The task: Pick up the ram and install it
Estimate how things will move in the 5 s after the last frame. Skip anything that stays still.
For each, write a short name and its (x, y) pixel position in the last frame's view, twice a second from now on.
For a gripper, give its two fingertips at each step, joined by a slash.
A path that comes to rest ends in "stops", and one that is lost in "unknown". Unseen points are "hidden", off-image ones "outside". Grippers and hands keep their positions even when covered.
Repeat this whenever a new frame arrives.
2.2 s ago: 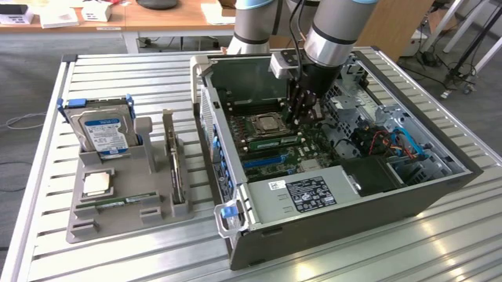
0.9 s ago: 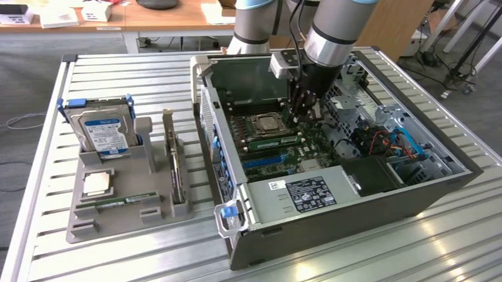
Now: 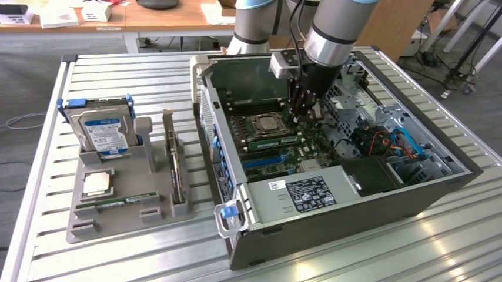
gripper: (292, 125)/(292, 126) (292, 126)/(292, 126) (293, 127)/(293, 128) (293, 128)/(293, 128) (293, 128)/(294, 129) (292, 129)/(292, 129) (287, 129)/(287, 129) (283, 130)/(283, 130) (279, 131)/(279, 131) (275, 131)/(275, 131) (272, 132)/(272, 132)

